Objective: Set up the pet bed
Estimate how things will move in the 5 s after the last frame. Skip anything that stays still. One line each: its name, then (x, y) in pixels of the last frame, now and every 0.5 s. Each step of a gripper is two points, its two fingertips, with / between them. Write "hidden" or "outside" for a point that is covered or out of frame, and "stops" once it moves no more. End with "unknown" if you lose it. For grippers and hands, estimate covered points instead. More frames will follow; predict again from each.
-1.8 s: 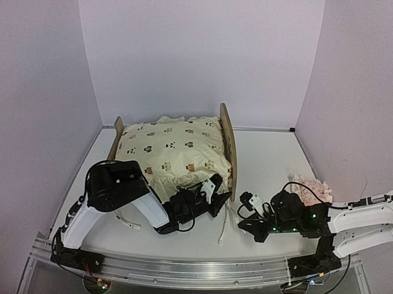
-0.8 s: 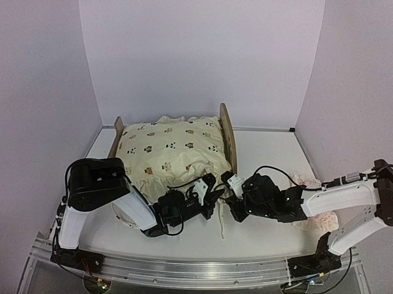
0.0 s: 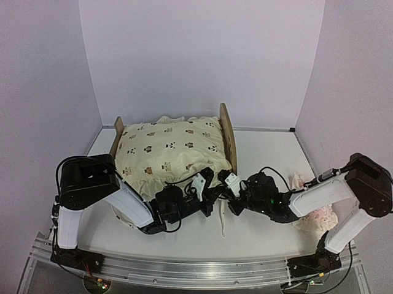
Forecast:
robot's left gripper: (224, 187)/(224, 187) (224, 188)/(224, 188) (217, 187)/(223, 192) (201, 181)/(207, 184) (193, 191)/(203, 196) (188, 199)/(195, 202) (202, 186)/(209, 189) (205, 184)/(213, 188) (201, 188)/(209, 191) (205, 188)/(211, 190) (209, 189)/(209, 189)
robot's right gripper: (222, 192)/(222, 192) (218, 194)/(218, 194) (213, 194)/(213, 194) (210, 192)/(210, 192) (209, 193)/(209, 193) (209, 194)/(209, 194) stops

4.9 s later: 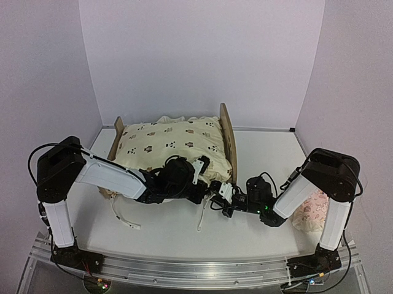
robot's left gripper: (209, 189)/(209, 189) (208, 189)/(208, 189) (208, 188)/(208, 188) (209, 188)/(209, 188) (207, 188)/(207, 188) (200, 191)/(200, 191) (185, 202)/(185, 202) (180, 197)/(180, 197) (182, 198)/(183, 198) (163, 198)/(178, 202) (152, 194)/(172, 201)
robot's right gripper: (207, 195)/(207, 195) (211, 199)/(215, 191) (210, 205)/(219, 199) (206, 212)/(213, 208) (220, 211)/(220, 210) (246, 188)/(246, 188) (257, 184)/(257, 184) (259, 187)/(259, 187) (264, 191)/(265, 191) (270, 177)/(290, 174) (290, 182)/(315, 182)

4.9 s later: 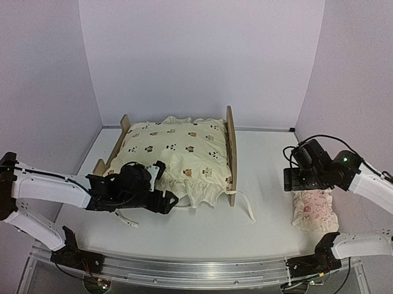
small pink ruffled pillow: (313, 203) (313, 204) (313, 205) (297, 164) (276, 133) (249, 132) (222, 132) (209, 133) (209, 134) (209, 133) (207, 130)
robot's left gripper: (158, 194)/(177, 200) (143, 192)/(163, 199) (139, 191)/(158, 198) (134, 190)/(154, 197) (130, 187)/(153, 191) (115, 187)/(140, 189) (109, 186)/(134, 187) stops
robot's right gripper: (285, 179)/(309, 178) (305, 190)/(328, 195) (306, 203)/(322, 209) (314, 180)/(314, 180) (263, 128)/(263, 128) (207, 109)/(208, 110) (209, 126)/(209, 126) (211, 134)/(219, 137) (203, 123)/(225, 130) (202, 135)/(221, 138) (209, 135)/(210, 135)

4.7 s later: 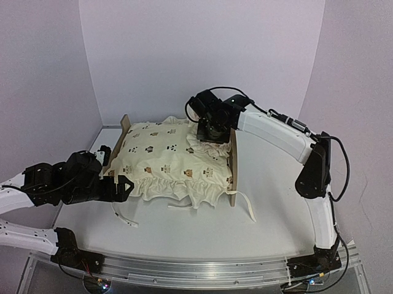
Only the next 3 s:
robot's left gripper: (108, 185)/(133, 186) (108, 185)/(132, 186) (107, 185)/(132, 186) (107, 185)/(131, 185) (104, 166)/(130, 166) (95, 148)/(122, 148) (96, 157)/(123, 158)
robot's right gripper: (207, 137)/(215, 138) (208, 132)/(208, 132) (213, 137)/(214, 137) (197, 132)/(225, 137) (199, 130)/(228, 129) (263, 163)/(289, 159) (264, 174)/(289, 168)

